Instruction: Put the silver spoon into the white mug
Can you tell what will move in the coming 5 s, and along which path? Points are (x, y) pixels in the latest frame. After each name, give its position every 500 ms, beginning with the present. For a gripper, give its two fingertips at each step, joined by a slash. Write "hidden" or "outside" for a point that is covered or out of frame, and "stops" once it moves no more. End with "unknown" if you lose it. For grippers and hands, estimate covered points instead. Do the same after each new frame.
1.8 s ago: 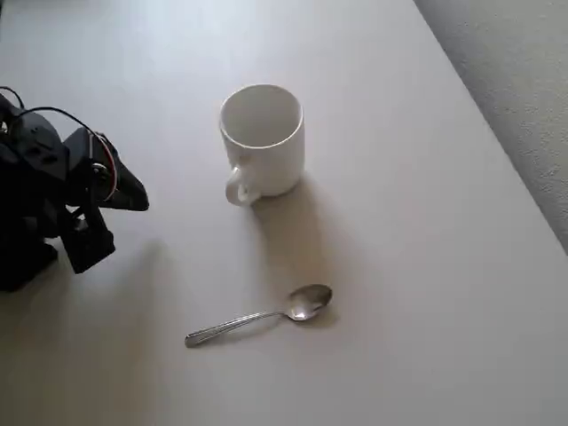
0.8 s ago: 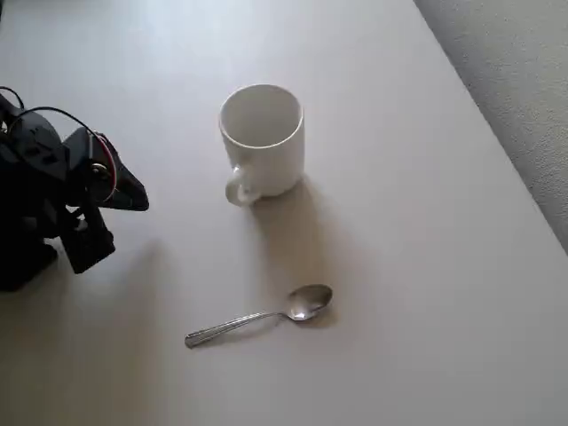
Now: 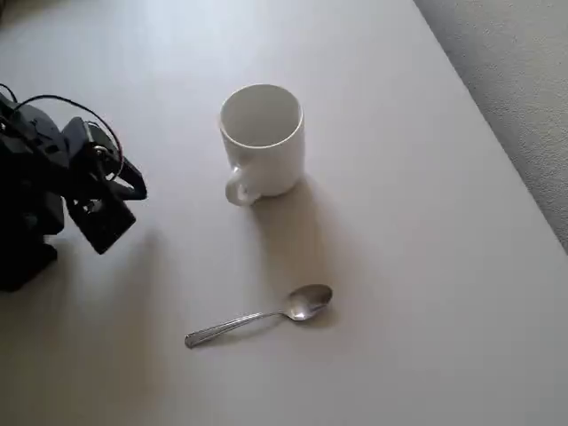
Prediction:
silver spoon: (268, 315) (268, 315) (268, 315) (268, 315) (268, 315) (268, 315) (268, 315) (258, 307) (252, 300) (255, 298) (260, 297)
gripper: (149, 198)/(149, 198) (164, 182)/(167, 178) (210, 206)/(254, 233) (231, 271)/(271, 332) (243, 296)/(279, 365) (243, 300)/(272, 357) (250, 305)/(273, 351) (252, 305)/(258, 316) (249, 306)/(249, 306) (256, 304)/(256, 304) (254, 304)/(254, 304)

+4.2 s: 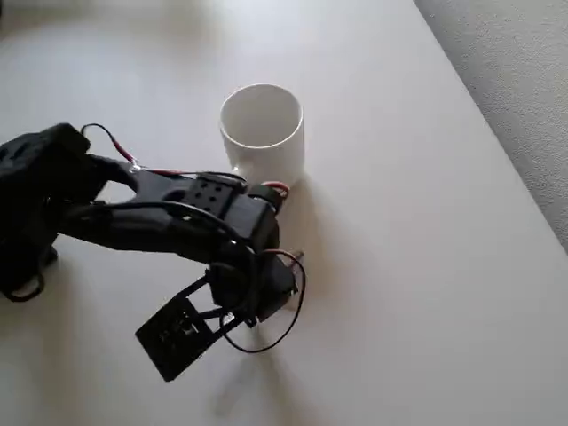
silver spoon: (252, 299) (257, 298) (262, 297) (265, 296) (267, 295) (266, 294) (258, 291) (251, 288) (249, 288) (249, 288) (236, 275)
gripper: (250, 309)/(250, 309) (256, 304)/(256, 304) (250, 309)/(255, 314) (247, 308)/(247, 308) (250, 299)/(299, 340) (253, 290)/(259, 294) (254, 290)/(256, 291) (253, 284)/(253, 284) (244, 273)/(297, 299) (232, 267)/(276, 288) (228, 263)/(228, 264)

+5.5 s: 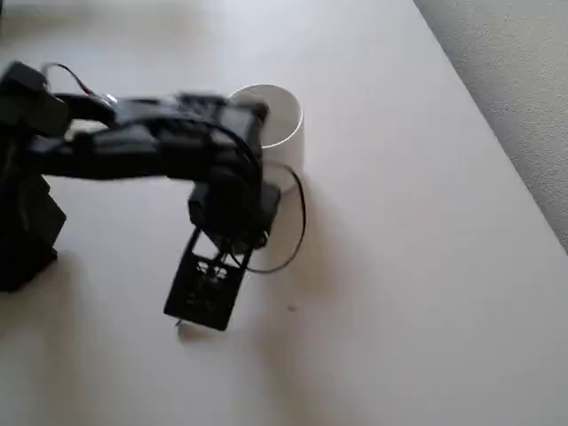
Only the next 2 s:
silver spoon: (218, 260) (211, 204) (204, 133) (206, 100) (231, 118)
gripper: (231, 252)/(232, 252) (224, 197)/(225, 197) (204, 93)/(204, 93) (201, 63)/(201, 63) (236, 93)/(237, 93)

